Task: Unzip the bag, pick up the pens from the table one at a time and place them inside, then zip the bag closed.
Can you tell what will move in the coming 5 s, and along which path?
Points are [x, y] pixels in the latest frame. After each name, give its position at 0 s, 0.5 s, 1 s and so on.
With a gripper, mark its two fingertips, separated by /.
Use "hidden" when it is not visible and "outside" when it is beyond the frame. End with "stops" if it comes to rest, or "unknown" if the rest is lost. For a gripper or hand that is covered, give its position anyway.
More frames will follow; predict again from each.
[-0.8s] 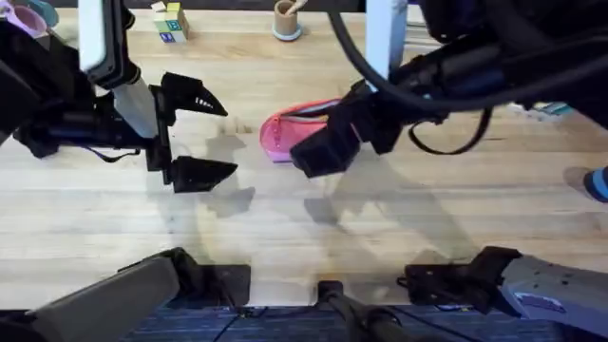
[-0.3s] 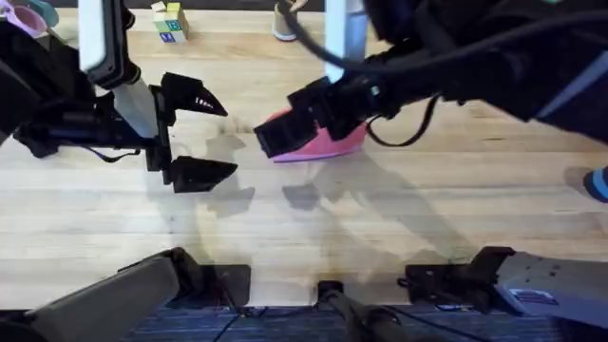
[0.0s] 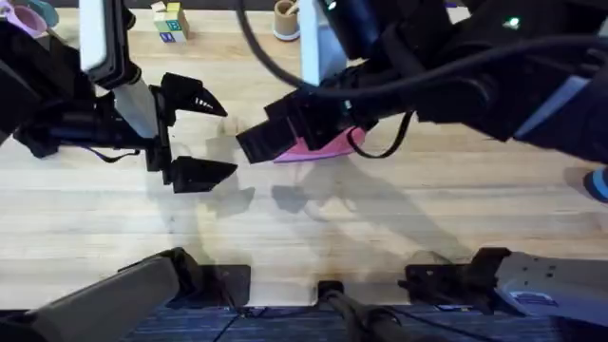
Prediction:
robot's left gripper: [227, 115]/[237, 162] [227, 115]/[237, 162] [227, 115]/[237, 162] [227, 115]/[237, 162] [227, 114]/[237, 162] [227, 114]/[237, 162] [227, 114]/[237, 162] [226, 108]/[237, 155] [239, 107]/[248, 145] [269, 110]/[273, 148] [276, 125]/[276, 125]
robot's right gripper: [251, 141]/[294, 118] [251, 144]/[298, 128] [242, 137]/[288, 124] [238, 133]/[283, 121] [260, 127]/[274, 123] [269, 124]/[269, 124] [269, 114]/[269, 114] stops

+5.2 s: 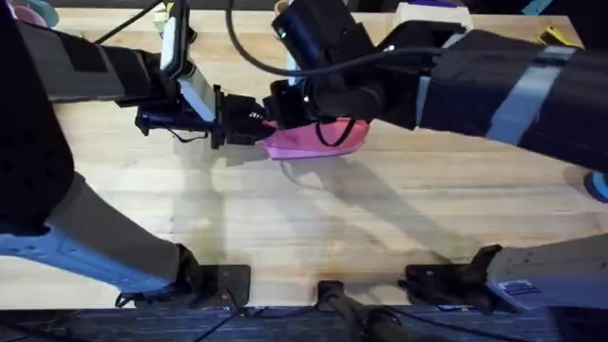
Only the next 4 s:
robot's left gripper: [276, 125]/[276, 125] [276, 125]/[276, 125] [278, 124]/[278, 125] [278, 125]/[278, 125] [277, 125]/[277, 125] [277, 125]/[277, 125] [277, 121]/[278, 129] [275, 105]/[279, 143] [263, 83]/[270, 127]
robot's right gripper: [278, 111]/[278, 111] [312, 101]/[312, 101] [338, 97]/[338, 97] [382, 84]/[382, 84] [408, 82]/[408, 82] [401, 68]/[441, 65] [394, 69]/[446, 61] stops

